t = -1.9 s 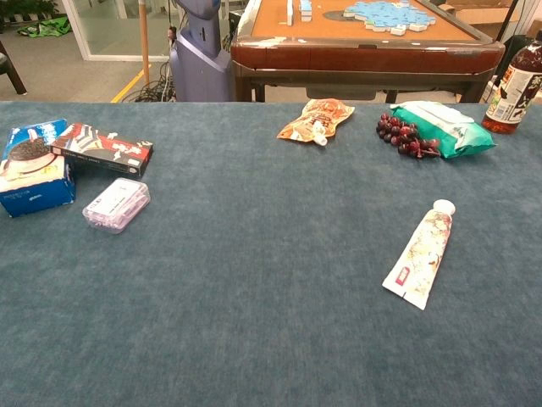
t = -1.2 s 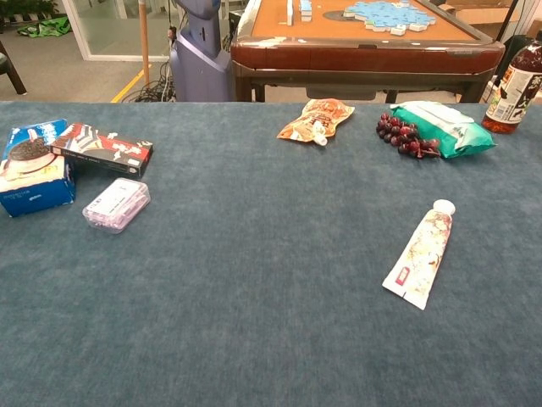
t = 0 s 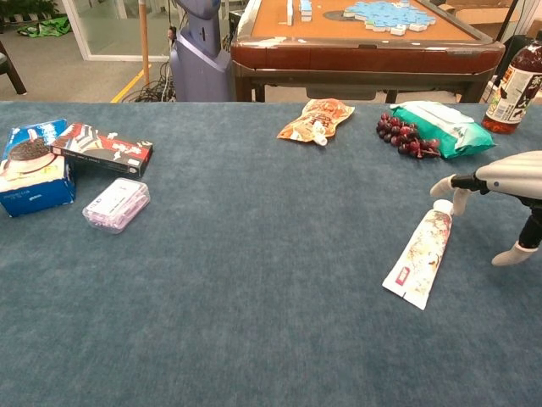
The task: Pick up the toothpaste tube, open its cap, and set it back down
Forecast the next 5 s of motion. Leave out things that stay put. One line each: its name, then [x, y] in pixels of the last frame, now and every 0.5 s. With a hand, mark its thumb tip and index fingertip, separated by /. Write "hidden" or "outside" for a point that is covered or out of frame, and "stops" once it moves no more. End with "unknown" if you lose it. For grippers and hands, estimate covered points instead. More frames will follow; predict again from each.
white floral toothpaste tube: [422, 254] [423, 256] [407, 248] [401, 245] [402, 239] [402, 231] [402, 231] [402, 231] [406, 230] [410, 232] [413, 206]
right robot hand: [494, 262]/[432, 194] [442, 254]/[385, 186] [400, 271]/[338, 200] [393, 268]/[330, 197] [404, 256]/[347, 187] [406, 246]/[354, 183] [405, 254]/[367, 208] [393, 247]/[366, 216] [399, 245]/[380, 219] [397, 246]/[382, 222] [394, 221]/[377, 197]

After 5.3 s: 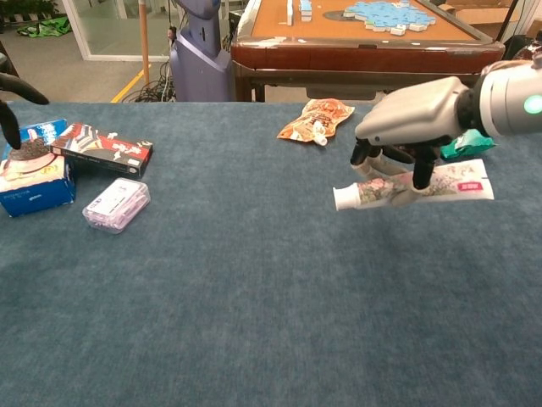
white floral toothpaste tube: [415, 187] [375, 157] [343, 154] [340, 159] [339, 158] [338, 154] [337, 152] [337, 151] [335, 153] [327, 155] [328, 164]
left robot hand: [0, 161]/[47, 103] [105, 183]/[181, 129] [157, 194]/[242, 145] [181, 203]/[263, 159] [177, 215]/[260, 169] [176, 223]/[258, 178] [177, 228]/[258, 184] [176, 234]/[256, 191] [175, 238]/[246, 206] [168, 235]/[237, 203] [131, 229]/[215, 187]
right robot hand: [392, 203]/[373, 178] [355, 173]/[336, 148] [323, 170]/[306, 144] [320, 175]/[303, 149] [316, 177]/[300, 152] [311, 175]/[299, 153] [307, 175]/[299, 153] [305, 175]/[299, 153] [302, 174]/[295, 151] [299, 170]/[294, 144] [318, 170]/[316, 142]

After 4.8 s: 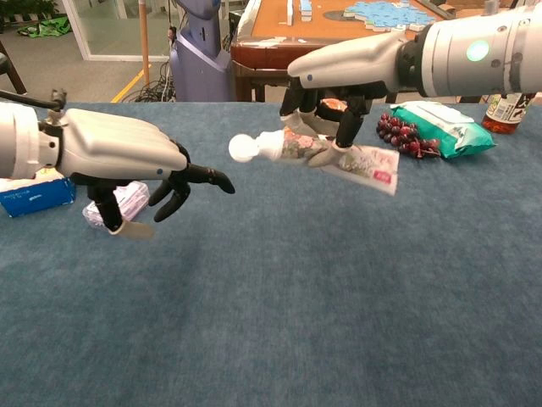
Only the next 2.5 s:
white floral toothpaste tube: [326, 157] [331, 176] [313, 190] [284, 214] stops
left robot hand: [153, 233]/[233, 192] [98, 223]/[187, 179] [86, 219]/[175, 172] [80, 218]/[170, 169] [35, 169]/[100, 107] outside
right robot hand: [308, 164]/[307, 134] [332, 181]/[330, 154] [324, 185]/[307, 153] [317, 187]/[265, 142] [417, 133]/[362, 62] outside

